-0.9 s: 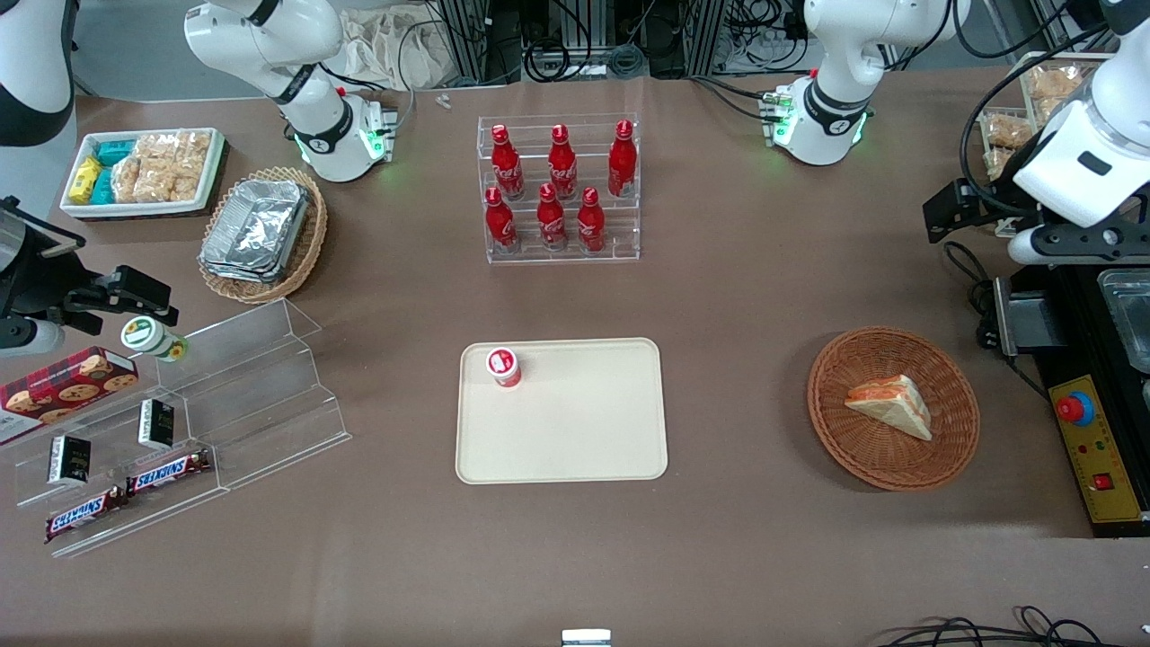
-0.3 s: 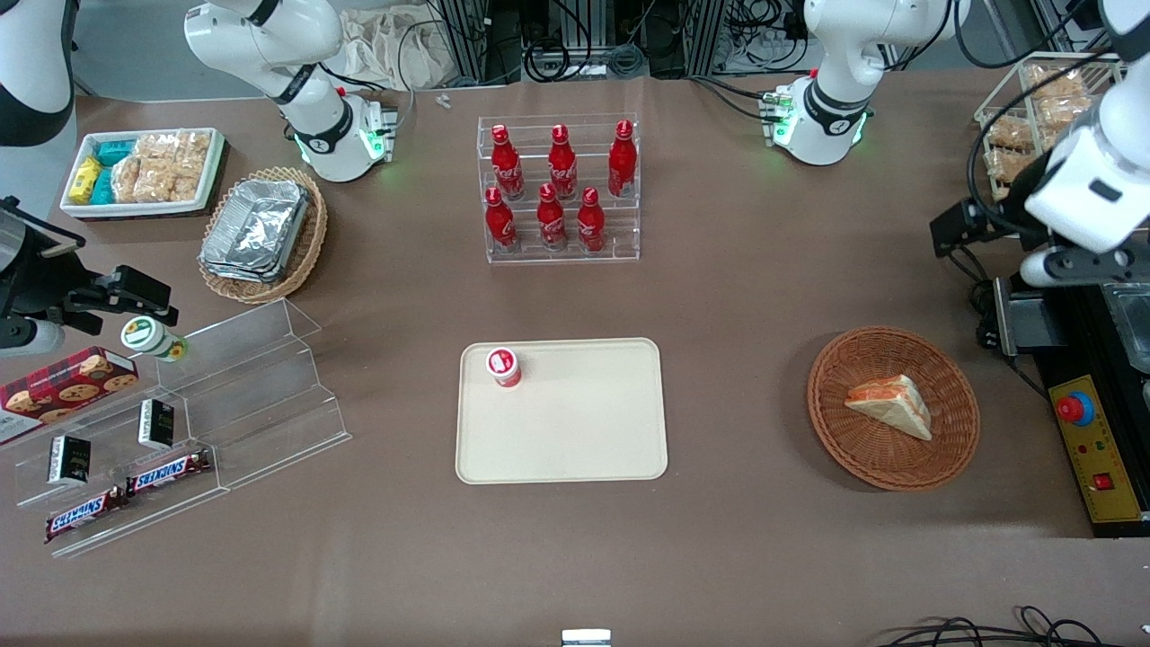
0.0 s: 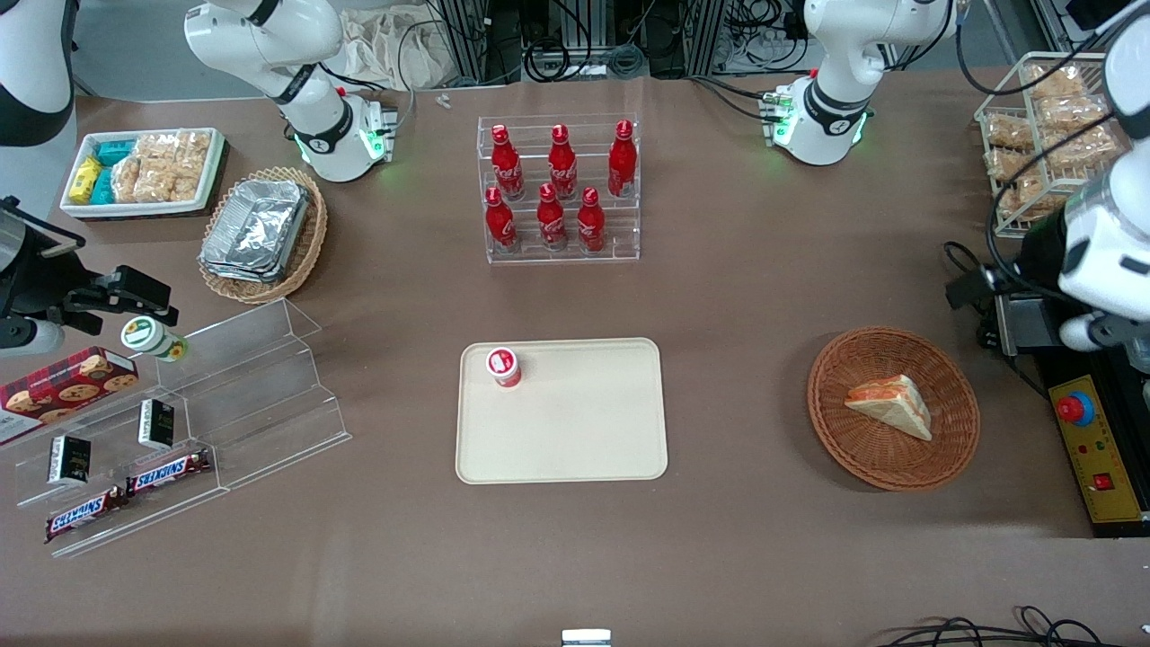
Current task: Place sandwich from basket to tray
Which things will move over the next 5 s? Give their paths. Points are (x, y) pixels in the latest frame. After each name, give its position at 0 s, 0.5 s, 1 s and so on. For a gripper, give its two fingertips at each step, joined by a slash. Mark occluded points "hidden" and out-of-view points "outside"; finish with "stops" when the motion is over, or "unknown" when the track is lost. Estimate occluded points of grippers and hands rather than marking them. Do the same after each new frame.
triangular sandwich: (893, 404) (893, 404) (893, 404) (893, 404) (913, 383) (805, 371) (694, 372) (648, 394) (645, 410) stops
gripper: (951, 303)/(1019, 283) (935, 379)/(973, 335) (898, 412)/(916, 365) (893, 415)/(907, 376) (917, 392)/(924, 376) (822, 341)/(832, 336) (682, 352)/(693, 350) (648, 378)/(658, 378) (630, 397)/(659, 396) (639, 391)/(693, 388) (747, 342)/(814, 339)

